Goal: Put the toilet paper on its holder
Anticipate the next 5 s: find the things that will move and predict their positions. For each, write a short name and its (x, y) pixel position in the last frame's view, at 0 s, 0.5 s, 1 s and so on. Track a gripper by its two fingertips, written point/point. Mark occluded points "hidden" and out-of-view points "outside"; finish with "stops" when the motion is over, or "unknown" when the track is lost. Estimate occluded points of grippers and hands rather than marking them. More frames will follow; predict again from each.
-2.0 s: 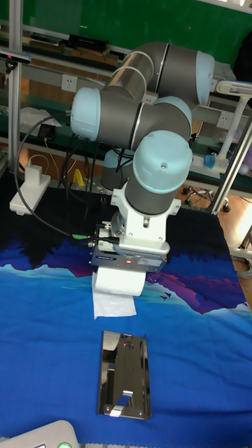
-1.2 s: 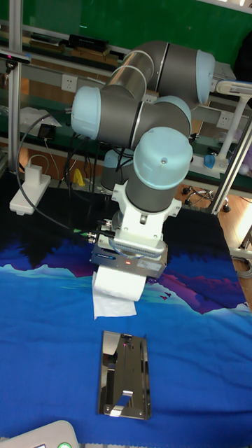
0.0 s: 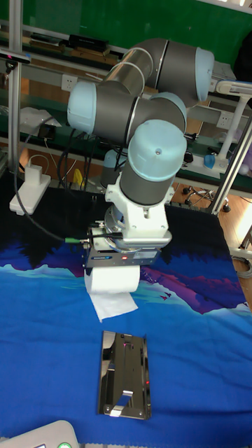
white toilet paper roll: (113, 270) (122, 277) (132, 283) (142, 287) (137, 292) (134, 297) (132, 304) (130, 306) (128, 304) (127, 300) (123, 298)
robot gripper: (87, 275)/(139, 270) (107, 287)/(145, 266) (128, 298)/(150, 263) (148, 306)/(152, 264) (144, 310)/(147, 268) (141, 315)/(142, 272) (139, 322)/(141, 278) (138, 324)/(140, 279) (135, 322)/(138, 277) (133, 319)/(137, 275) (129, 317)/(134, 273)

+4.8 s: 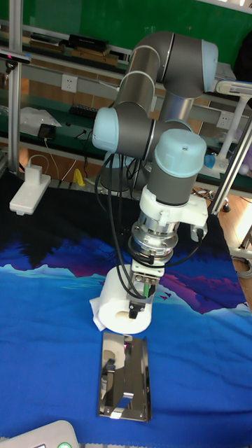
white toilet paper roll: (126, 298) (120, 296) (117, 294) (118, 292) (121, 293) (127, 299) (133, 306) (132, 308) (132, 310) (131, 313) (130, 315)
robot gripper: (132, 318)/(137, 274) (125, 315)/(131, 271) (122, 313)/(129, 269) (123, 311)/(130, 267) (126, 312)/(132, 268) (132, 319)/(137, 274) (138, 325)/(143, 280) (139, 328)/(142, 282) (139, 330)/(141, 284) (138, 332)/(140, 286) (137, 335)/(139, 288)

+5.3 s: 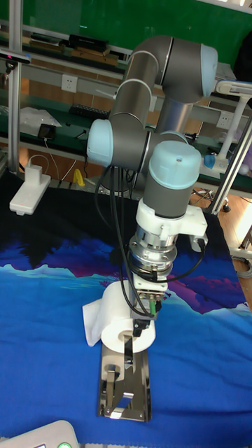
robot gripper: (136, 336)/(138, 289) (136, 339)/(137, 292) (136, 342)/(137, 294) (136, 340)/(137, 292) (136, 338)/(136, 290) (135, 338)/(135, 290) (133, 338)/(134, 289) (133, 338)/(135, 289) (133, 338)/(136, 290) (132, 340)/(136, 291) (131, 341)/(135, 292)

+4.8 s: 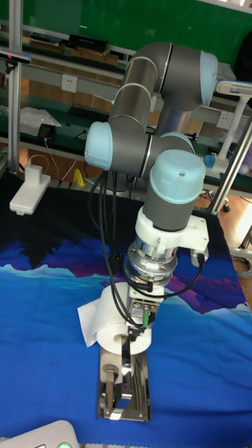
white toilet paper roll: (125, 318) (125, 319) (125, 320) (125, 321) (125, 321) (127, 321) (129, 318) (130, 318) (129, 322) (126, 326) (127, 327)
robot gripper: (131, 341)/(135, 292) (131, 342)/(135, 293) (131, 343)/(135, 294) (131, 344)/(136, 294) (131, 344)/(137, 295) (133, 344)/(138, 294) (134, 341)/(140, 292) (135, 341)/(141, 292) (135, 344)/(140, 295) (132, 350)/(137, 300) (133, 351)/(137, 301)

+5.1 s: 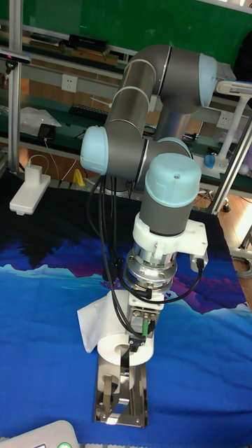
white toilet paper roll: (127, 328) (126, 328) (125, 328) (125, 328) (125, 333) (125, 337) (125, 341) (123, 344) (121, 347) (120, 351) (118, 353)
shiny metal toilet paper holder: (121, 382) (120, 382) (119, 382) (119, 382) (120, 383) (120, 384) (121, 386) (122, 388) (122, 390) (120, 392) (118, 394)
robot gripper: (133, 351)/(137, 301) (132, 351)/(137, 301) (131, 352)/(136, 301) (131, 352)/(136, 301) (132, 357)/(136, 306) (133, 363)/(136, 310) (134, 368)/(136, 314) (134, 372)/(134, 317) (133, 376)/(132, 320) (130, 381)/(131, 324) (127, 384)/(130, 327)

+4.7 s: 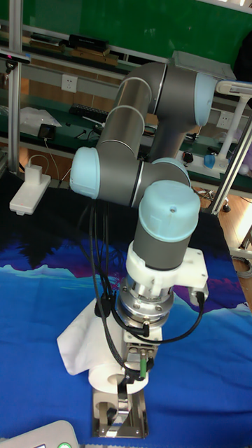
white toilet paper roll: (119, 352) (117, 353) (118, 351) (120, 347) (119, 348) (117, 351) (116, 354) (115, 357) (114, 358) stops
shiny metal toilet paper holder: (119, 393) (117, 394) (117, 394) (117, 394) (117, 394) (117, 394) (116, 395) (115, 397) stops
robot gripper: (128, 383)/(131, 326) (127, 385)/(129, 328) (128, 381)/(130, 324) (129, 375)/(131, 320) (129, 376)/(131, 321) (127, 381)/(129, 324) (125, 385)/(129, 328) (123, 389)/(128, 331) (122, 391)/(127, 332) stops

